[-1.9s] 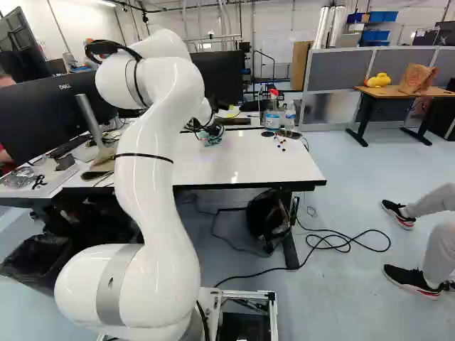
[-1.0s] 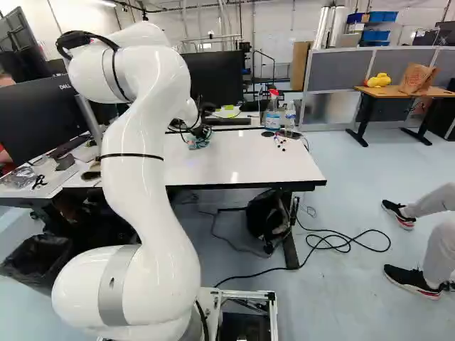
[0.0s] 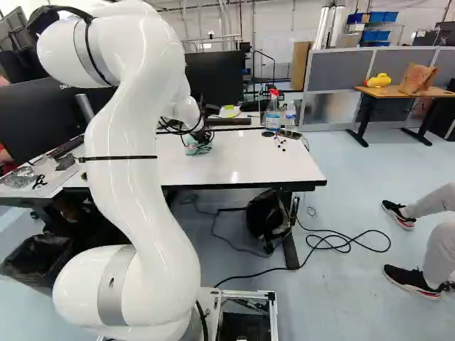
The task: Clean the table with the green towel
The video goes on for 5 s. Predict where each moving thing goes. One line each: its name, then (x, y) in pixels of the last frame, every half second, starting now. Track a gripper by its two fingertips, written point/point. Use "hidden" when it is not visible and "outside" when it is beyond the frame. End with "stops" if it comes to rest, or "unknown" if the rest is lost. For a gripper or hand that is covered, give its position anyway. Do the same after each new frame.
green towel: (199, 146) (207, 145) (210, 141) (208, 139) (204, 141) (199, 144) (195, 146) (199, 146) (204, 147) (210, 149) (216, 151)
robot's right gripper: (207, 146)/(210, 146) (215, 144)/(218, 145) (218, 140)/(221, 141) (215, 138)/(217, 138) (207, 139)/(210, 139) (202, 142)/(205, 143) (200, 146)/(203, 147) (205, 148)/(207, 148) (207, 144)/(210, 145) (215, 144)/(217, 145) (223, 147)/(226, 148)

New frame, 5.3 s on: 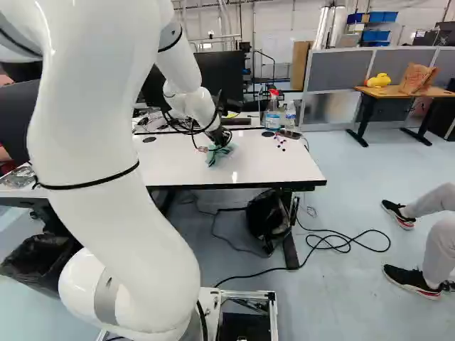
green towel: (219, 153) (218, 150) (211, 144) (202, 140) (196, 144) (196, 148) (200, 154) (203, 163) stops
robot's right gripper: (225, 148)/(227, 149) (223, 145)/(226, 146) (215, 136)/(218, 137) (204, 132)/(207, 133) (200, 136)/(203, 136) (200, 140)/(204, 141) (201, 140)/(207, 142) (189, 136)/(217, 143) (190, 136)/(217, 143) (196, 136)/(224, 143) (197, 136)/(225, 144)

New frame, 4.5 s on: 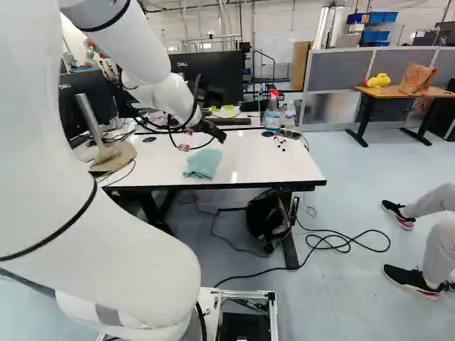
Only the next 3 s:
robot's right gripper: (196, 136)/(224, 143) (197, 136)/(225, 144) (199, 139)/(227, 146) (201, 145)/(229, 150) (201, 151)/(230, 155) (199, 157)/(229, 159) (196, 161)/(227, 162)

